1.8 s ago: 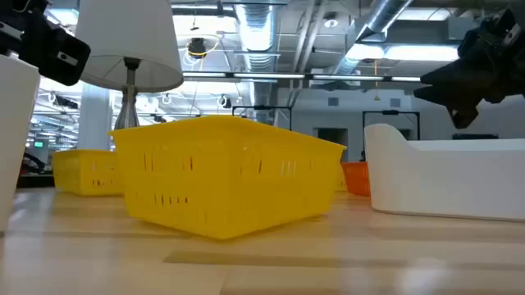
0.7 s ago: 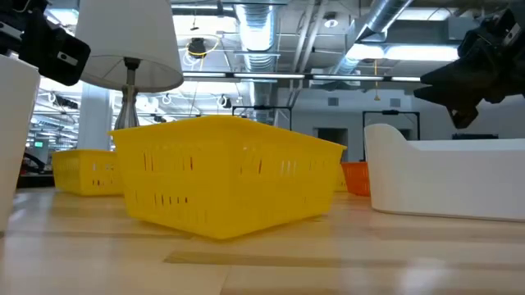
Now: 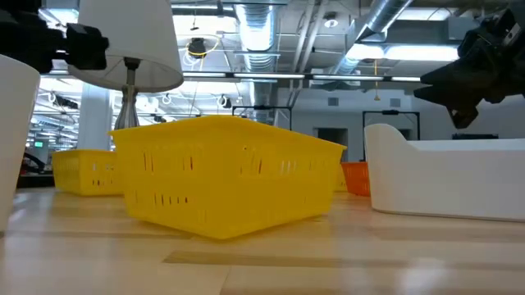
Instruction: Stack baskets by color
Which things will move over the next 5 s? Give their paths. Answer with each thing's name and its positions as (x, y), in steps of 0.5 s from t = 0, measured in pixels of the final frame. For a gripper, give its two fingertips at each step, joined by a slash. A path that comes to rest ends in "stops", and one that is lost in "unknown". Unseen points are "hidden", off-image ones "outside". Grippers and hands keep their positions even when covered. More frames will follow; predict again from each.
white plastic bin: (454, 175) (454, 175) (454, 175) (454, 175) (454, 175) (454, 175) (454, 175) (455, 175) (457, 175) (396, 85) (347, 59)
robot's left gripper: (109, 46)/(69, 40) (110, 59)/(75, 25) (121, 72)/(111, 31) (133, 84)/(134, 51) (135, 43)/(128, 9) outside outside outside stops
robot's right gripper: (419, 82)/(413, 96) (419, 82)/(413, 96) (419, 82)/(413, 96) (416, 71)/(413, 90) outside/(412, 13) outside/(409, 9) (458, 81)/(448, 90) (451, 147)/(444, 151) (451, 165)/(447, 165) (434, 115)/(434, 115) (298, 76)/(298, 76)

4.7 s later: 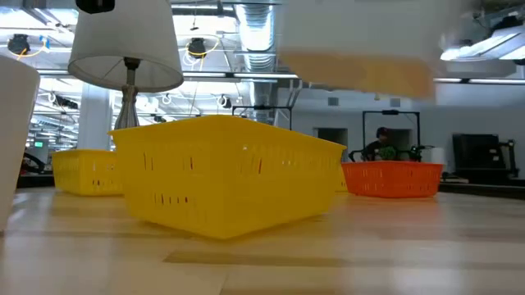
white plastic bin: (365, 39) (336, 72) (307, 105) (277, 138) (278, 145) (279, 152) hidden hidden hidden hidden hidden
robot's left gripper: outside outside outside outside outside outside outside (23, 2)/outside outside outside outside
robot's right gripper: (372, 60)/(372, 61) (275, 94)/(275, 94) (276, 130)/(276, 130) (280, 133)/(280, 133) (279, 132)/(281, 133) (278, 131)/(283, 134) (284, 107)/(293, 113) (294, 60)/(298, 71) (247, 30)/(247, 45) (260, 100)/(259, 110) (283, 102)/(277, 115)

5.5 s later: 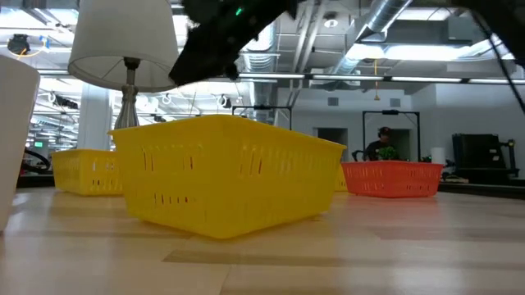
yellow plastic basket: (228, 175) (228, 175) (232, 175) (243, 175) (247, 175) (247, 175) (247, 175) (249, 175) (250, 175) (258, 169) (250, 172)
yellow plastic basket: (108, 172) (108, 172) (119, 152) (147, 102) (183, 66) hidden (305, 16) (285, 48) (266, 81) (260, 108) (251, 137)
robot's right gripper: (171, 76)/(177, 83) (145, 128)/(160, 133) (148, 166)/(163, 169) (156, 152)/(156, 152) (250, 31)/(250, 32) outside outside (239, 83)/(238, 84) (232, 115)/(231, 116) (240, 146)/(237, 147) (250, 125)/(223, 134)

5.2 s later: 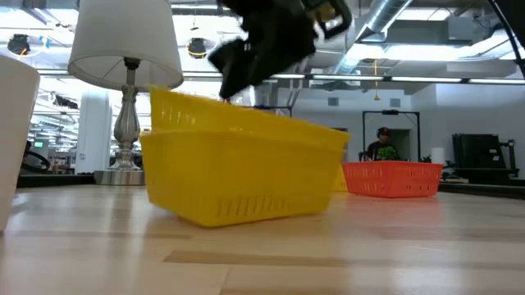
yellow plastic basket: (244, 151) (242, 158) (240, 165) stops
red plastic basket: hidden hidden hidden hidden hidden (286, 77) (348, 109) (398, 135) (397, 136) (396, 137) (399, 151)
robot's right gripper: (249, 80)/(222, 94) (236, 99)/(232, 106) (207, 109)/(208, 111) (215, 156)/(216, 154) (224, 169)/(224, 168) (278, 65)/(278, 66) (348, 103)/(348, 103) (369, 141)/(368, 141) (357, 138)/(356, 138) (352, 130)/(350, 130) (356, 140)/(351, 140)

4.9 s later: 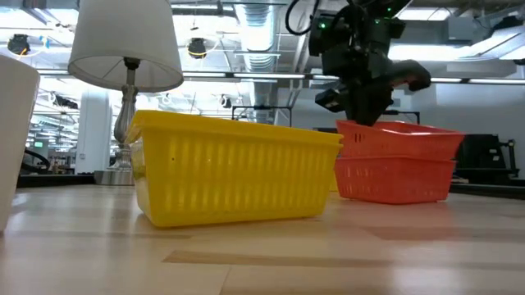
yellow plastic basket: (335, 176) (335, 176) (335, 176) (335, 176) (335, 176) (333, 170) (322, 137) (306, 88) (290, 39) (251, 40) (231, 57)
red plastic basket: (399, 147) (400, 165) (399, 173) stops
robot's right gripper: (357, 139)/(352, 139) (363, 142)/(347, 144) (342, 133)/(334, 134) (340, 144)/(335, 144) (336, 164)/(333, 163) (338, 178)/(338, 178) (325, 117)/(325, 117) (298, 24)/(298, 25) outside outside (193, 56)/(193, 57)

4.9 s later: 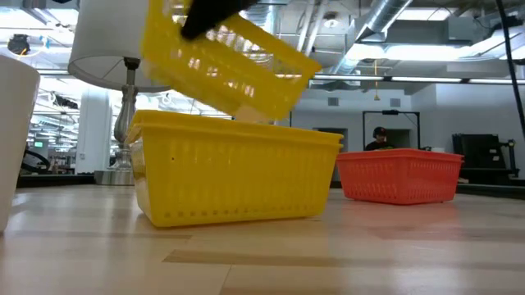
yellow plastic basket: (229, 54) (242, 70) (245, 90) (245, 106) (244, 126) (244, 147) stops
robot's right gripper: (189, 37)/(189, 38) (209, 58)/(208, 59) (224, 89)/(220, 90) (230, 94)/(219, 98) (373, 18)/(345, 41) outside outside outside outside outside outside

